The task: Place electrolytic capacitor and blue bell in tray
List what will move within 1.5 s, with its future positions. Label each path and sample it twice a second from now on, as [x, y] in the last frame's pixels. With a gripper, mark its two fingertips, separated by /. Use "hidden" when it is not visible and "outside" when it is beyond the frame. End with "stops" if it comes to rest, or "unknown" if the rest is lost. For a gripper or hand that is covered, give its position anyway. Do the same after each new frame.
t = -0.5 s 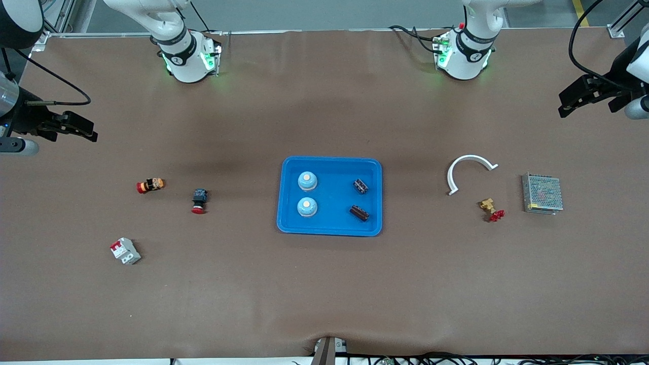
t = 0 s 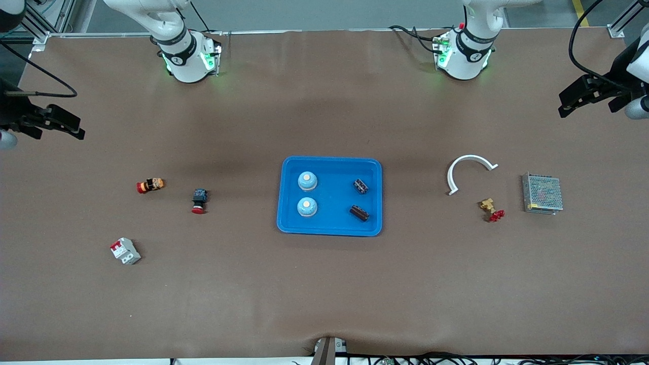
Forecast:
robot's right gripper: [44, 136]/[83, 136] [29, 130]/[71, 131] [25, 126]/[67, 126] [26, 125]/[68, 125]

